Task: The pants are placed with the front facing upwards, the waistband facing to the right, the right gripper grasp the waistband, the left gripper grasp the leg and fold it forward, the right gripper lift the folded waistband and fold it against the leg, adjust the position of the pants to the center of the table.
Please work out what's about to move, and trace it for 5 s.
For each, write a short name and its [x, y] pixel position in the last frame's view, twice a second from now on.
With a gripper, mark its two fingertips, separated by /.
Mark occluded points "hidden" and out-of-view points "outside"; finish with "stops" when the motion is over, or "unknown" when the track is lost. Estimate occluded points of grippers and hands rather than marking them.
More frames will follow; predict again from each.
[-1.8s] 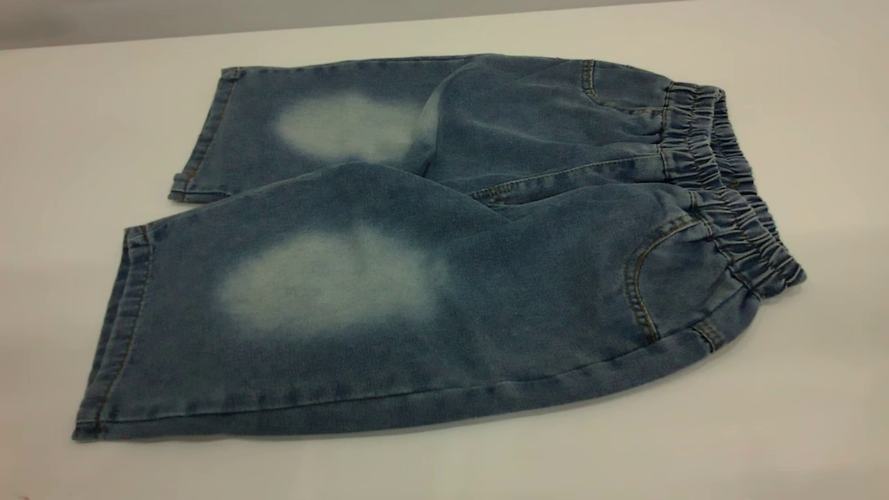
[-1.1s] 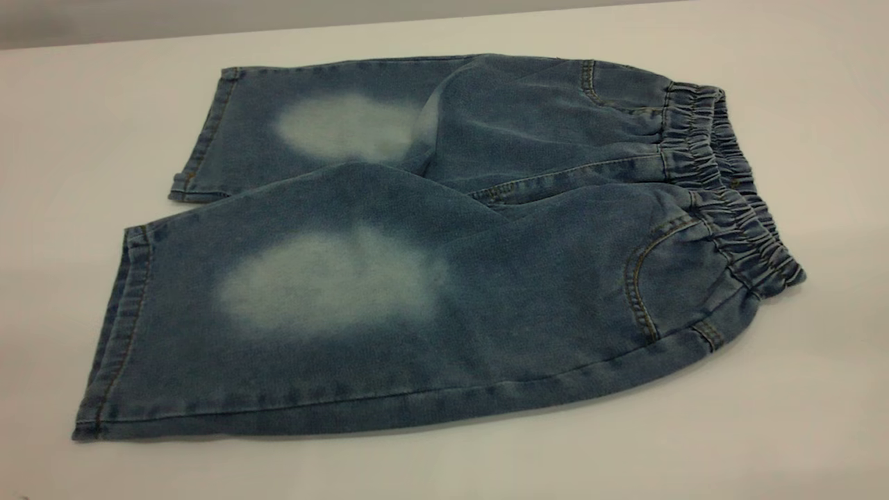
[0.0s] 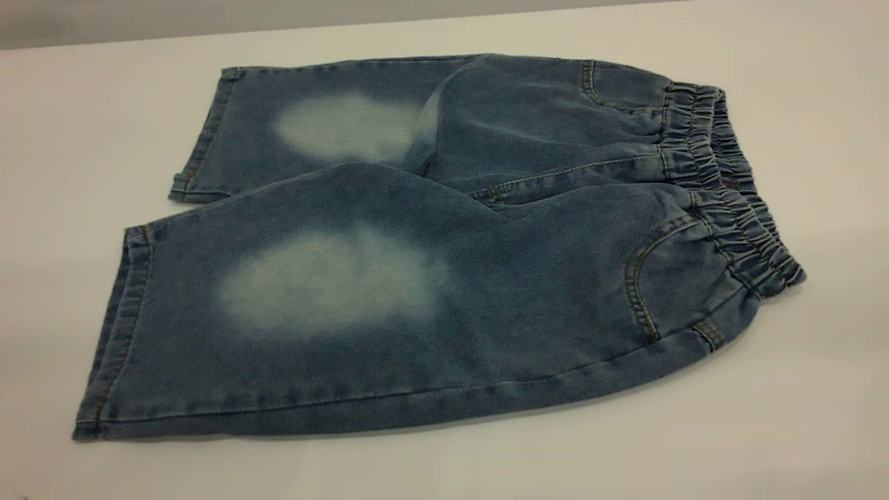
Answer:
robot's right gripper: outside outside outside outside [794, 70]/[860, 92] [837, 129]/outside [805, 204]/[853, 244] [774, 262]/[818, 301] [756, 274]/[797, 313] [723, 255]/[752, 306] [722, 252]/[749, 302]

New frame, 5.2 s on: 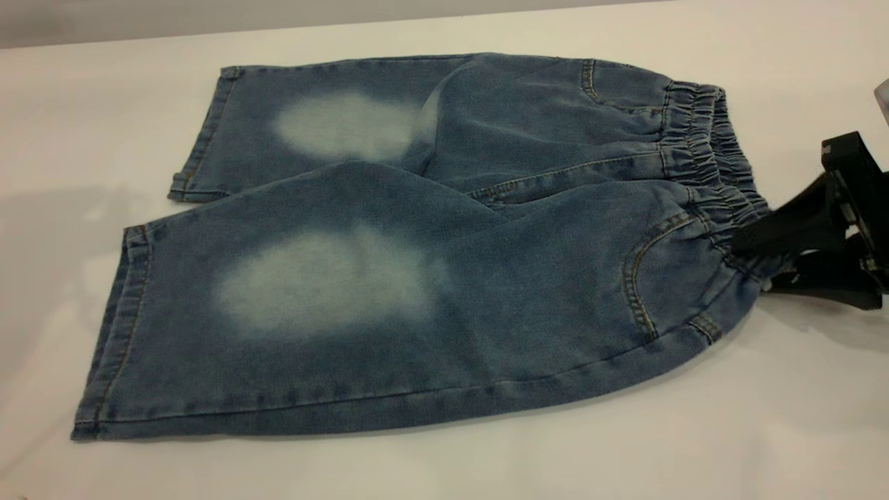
blue denim pants: [428, 244] [428, 244] [428, 244] [428, 244] [428, 244] [428, 244] [428, 244] [428, 244] [430, 244] [438, 224] [434, 186]
robot's left gripper: outside outside outside outside/[7, 328] [7, 353]/[51, 378] [56, 425]/[92, 459] [71, 421]/[107, 455] [78, 430]/[105, 455] [86, 439]/[91, 443] [95, 309]/[100, 312] [154, 187]/[160, 189]
robot's right gripper: [732, 272]/[749, 300] [739, 284]/[741, 287] [739, 284]/[741, 287] [739, 283]/[741, 287] [739, 283]/[741, 287] [739, 283]/[741, 287] [738, 281]/[740, 285] [738, 281]/[740, 285] [737, 279]/[739, 283] [734, 253]/[736, 257] [749, 182]/[751, 186]

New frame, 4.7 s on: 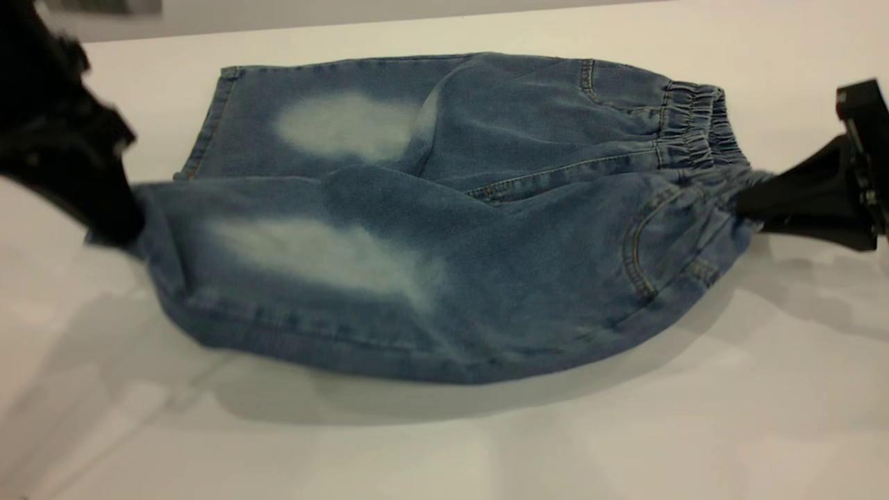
blue denim pants: [442, 212] [430, 171] [419, 130] [411, 96] [418, 91] [427, 91] [421, 92] [416, 93] [412, 111] [414, 121] [414, 121]
robot's left gripper: [106, 249]/[111, 251] [182, 147]/[188, 148] [190, 54]/[196, 55] [178, 2]/[185, 3] [207, 42]/[213, 43] outside [186, 2]/[192, 3] [178, 8]/[184, 9] [203, 46]/[208, 46] [189, 35]/[216, 38] [178, 31]/[227, 34]
robot's right gripper: [738, 233]/[740, 236] [751, 132]/[752, 136] [755, 47]/[756, 50] [759, 8]/[761, 12] [773, 8]/[775, 11] [761, 39]/[763, 42] [707, 40]/[709, 43] [707, 34]/[724, 55] [706, 7]/[740, 47] [706, 6]/[739, 47] [713, 34]/[749, 77]

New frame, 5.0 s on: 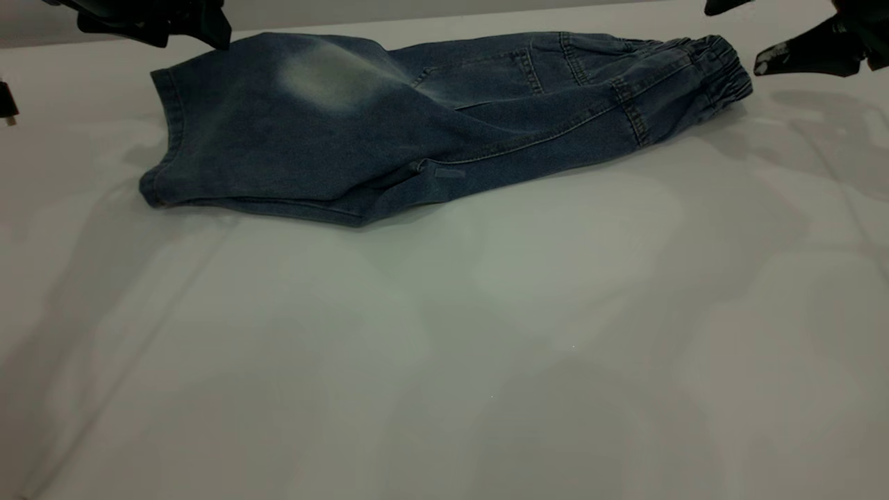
robot's left gripper: [178, 31]/[227, 34] outside outside outside outside outside outside outside outside outside outside
robot's right gripper: [713, 34]/[749, 77] [717, 41]/[754, 84] [722, 28]/[761, 71] [717, 65]/[753, 110] [740, 77]/[777, 120] [721, 76]/[753, 122] [719, 73]/[750, 119] [694, 80]/[724, 125] [690, 61]/[716, 105] [682, 78]/[690, 91] [678, 75]/[680, 79]

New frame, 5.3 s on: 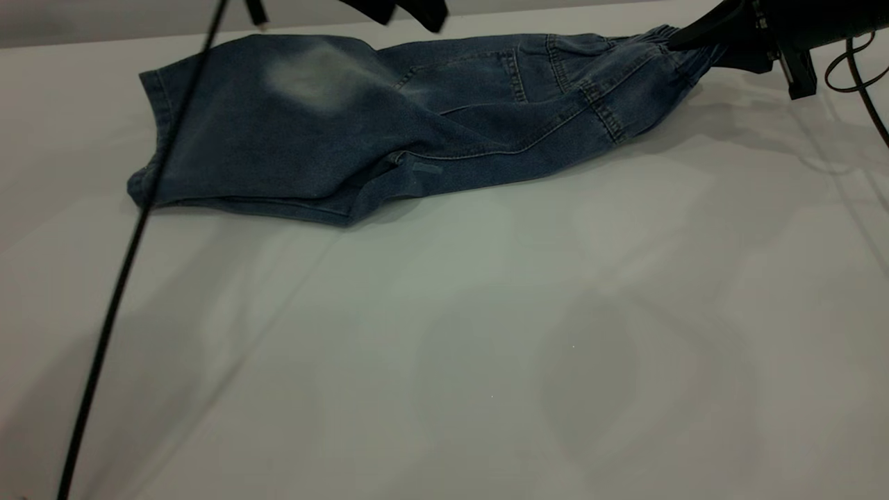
blue denim pants: [399, 119] [395, 115] [379, 110] [358, 112] [357, 112] [357, 112] [354, 112] [350, 112] [340, 113] [323, 114] [311, 115]
robot's left gripper: [407, 10]/[448, 17] [420, 112]/[453, 131] [418, 122]/[451, 141] [418, 121]/[451, 141] [401, 57]/[433, 77] [298, 1]/[336, 27] [283, 82]/[322, 104] [286, 114]/[323, 136] [286, 114]/[323, 135] [287, 113]/[324, 134] [274, 107]/[311, 129]
robot's right gripper: [673, 68]/[675, 72] [670, 45]/[672, 49] outside outside outside outside outside outside outside outside outside

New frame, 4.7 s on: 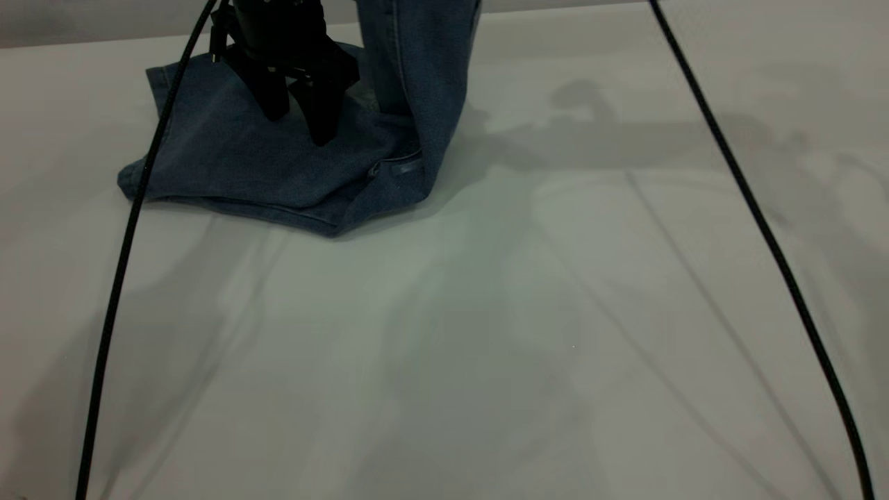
blue denim pants: [314, 114] [309, 115] [307, 116] [302, 121] [298, 129] [292, 133] [287, 135] stops
robot's left gripper: [287, 113]/[324, 134] [246, 84]/[284, 108] outside outside outside outside outside outside outside outside outside
robot's right gripper: outside outside outside outside outside [263, 64]/[270, 69] [246, 41]/[296, 79] outside outside outside outside

